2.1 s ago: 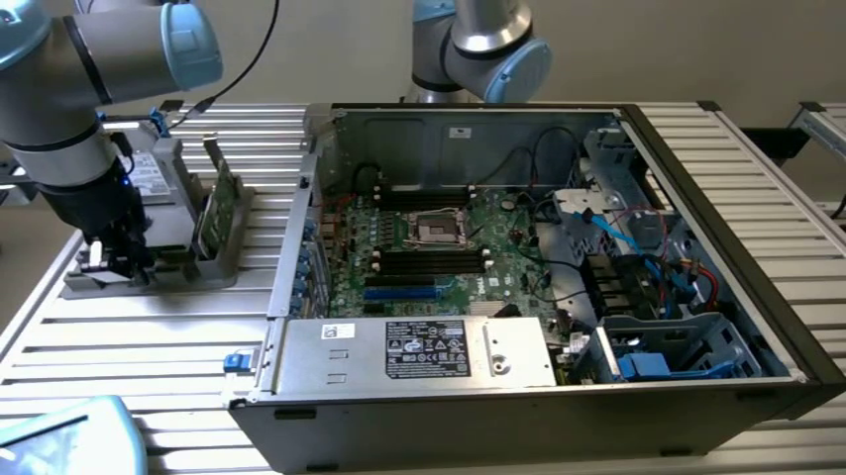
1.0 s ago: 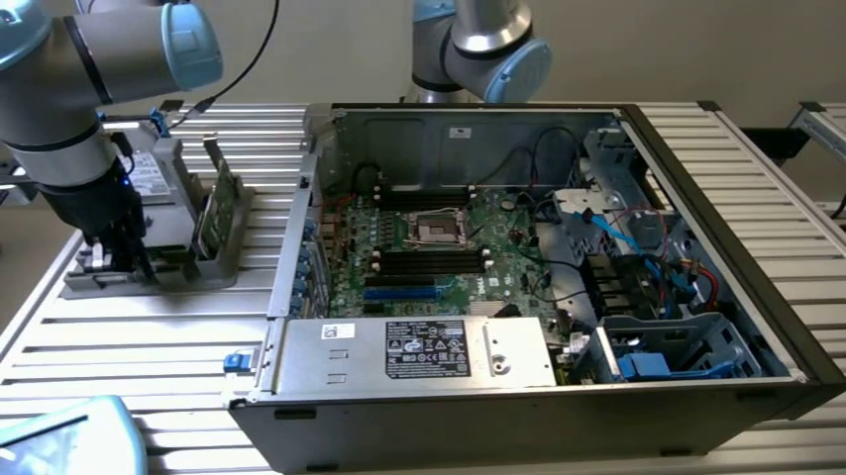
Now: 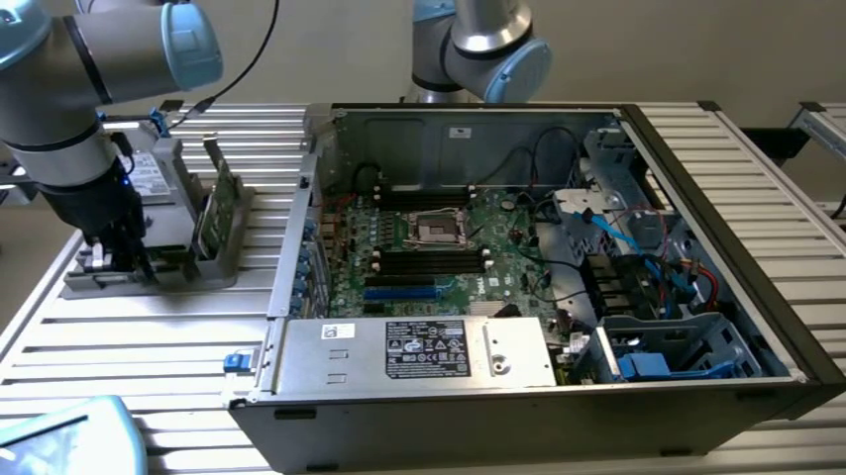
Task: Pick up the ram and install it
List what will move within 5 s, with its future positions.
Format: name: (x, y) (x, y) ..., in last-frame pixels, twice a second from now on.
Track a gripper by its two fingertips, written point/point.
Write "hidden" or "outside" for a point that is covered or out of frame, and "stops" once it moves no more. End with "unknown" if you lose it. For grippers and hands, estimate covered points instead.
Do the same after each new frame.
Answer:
green RAM stick: (127, 276) (126, 274) (125, 273) (124, 272) (123, 270) (121, 268) (119, 265) (115, 261) (108, 253) (100, 240) (96, 226)
gripper: (140, 272)/(139, 274) (139, 270)/(138, 273) (138, 269)/(137, 271) (137, 268)/(136, 270) (136, 266)/(135, 268) (134, 264)/(134, 266) (133, 262)/(132, 264) (131, 260)/(131, 262) (125, 250)/(124, 253) (117, 238)/(116, 240) (112, 225)/(111, 227)

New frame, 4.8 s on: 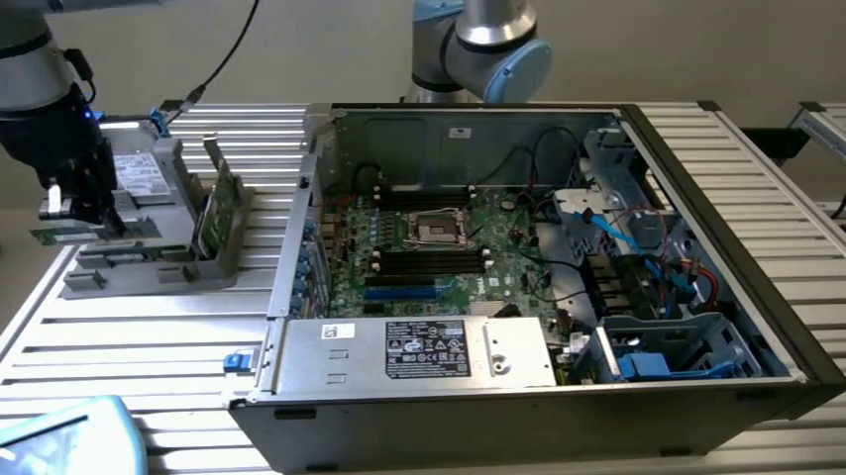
green RAM stick: (95, 232) (98, 218) (101, 203) (107, 187) (114, 170) (122, 152) (134, 134) (149, 121) (166, 111) (183, 100) (206, 91)
gripper: (113, 230)/(112, 233) (114, 216)/(113, 219) (121, 201)/(120, 204) (128, 185)/(127, 188) (135, 168)/(134, 171) (143, 150)/(142, 152) (156, 132)/(156, 135) (173, 118)/(172, 120) (190, 109)/(189, 111) (207, 98)/(207, 101) (229, 89)/(228, 91)

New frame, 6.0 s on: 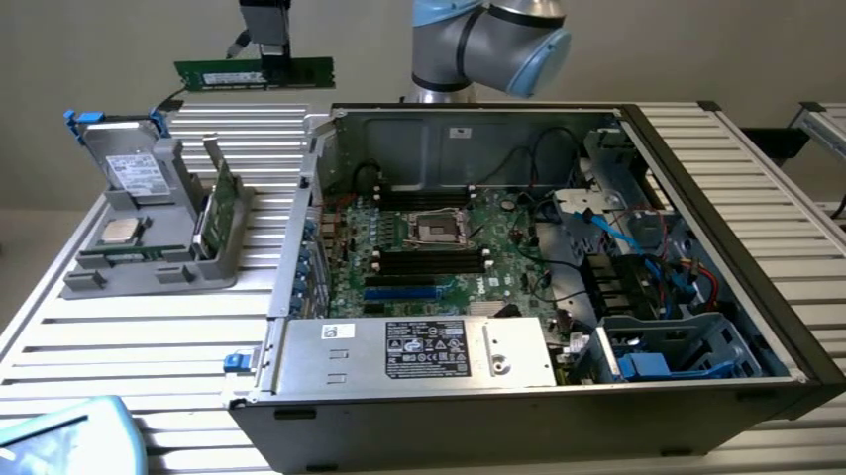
green RAM stick: (255, 74) (282, 71) (308, 69) (334, 69) (360, 70) (381, 70) (385, 71) (392, 72) (400, 73) (409, 74) (418, 76)
gripper: (278, 72)/(278, 74) (304, 67)/(304, 69) (330, 66)/(330, 68) (355, 66)/(356, 68) (381, 66)/(381, 68) (400, 66)/(401, 68) (406, 67)/(407, 69) (409, 68)/(410, 70) (421, 69)/(421, 71) (430, 69)/(430, 71) (437, 72)/(438, 75)

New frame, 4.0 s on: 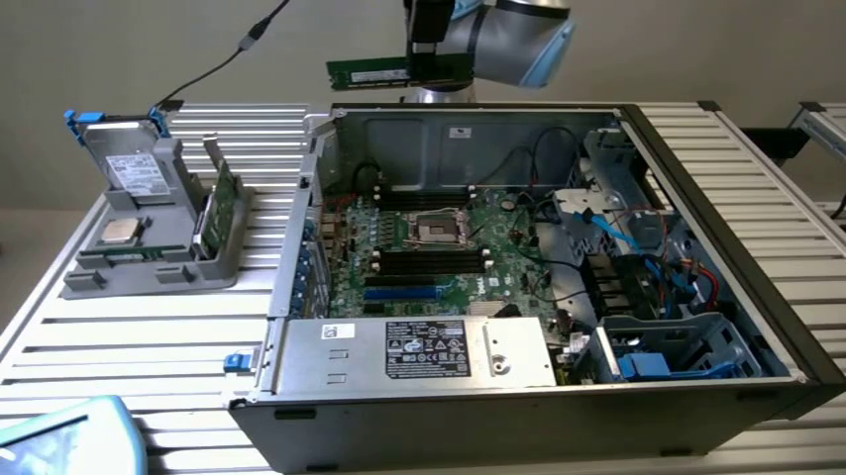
green RAM stick: (400, 73) (409, 74) (418, 76) (424, 79) (428, 83) (433, 86) (434, 88) (441, 93) (450, 100) (452, 108) (451, 116)
gripper: (421, 69)/(421, 71) (430, 69)/(430, 71) (437, 72)/(438, 75) (443, 77)/(443, 79) (446, 81)/(447, 83) (453, 85)/(453, 87) (453, 87)/(453, 89) (461, 91)/(462, 93) (471, 99)/(471, 101) (469, 108)/(470, 110) (468, 116)/(469, 118)

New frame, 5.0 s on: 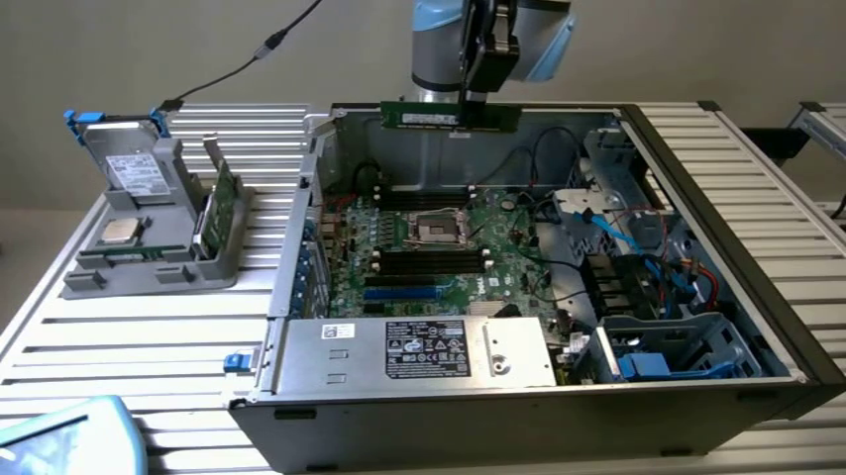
green RAM stick: (451, 116) (449, 123) (448, 129) (448, 129) (448, 129) (448, 131) (447, 135) (445, 142) (443, 150) (442, 158) (439, 165)
gripper: (468, 116)/(469, 118) (467, 124)/(467, 126) (466, 129)/(466, 131) (466, 129)/(466, 131) (466, 129)/(466, 131) (466, 129)/(466, 131) (463, 135)/(464, 137) (461, 142)/(461, 144) (459, 149)/(460, 152) (458, 157)/(458, 159) (456, 164)/(456, 166)

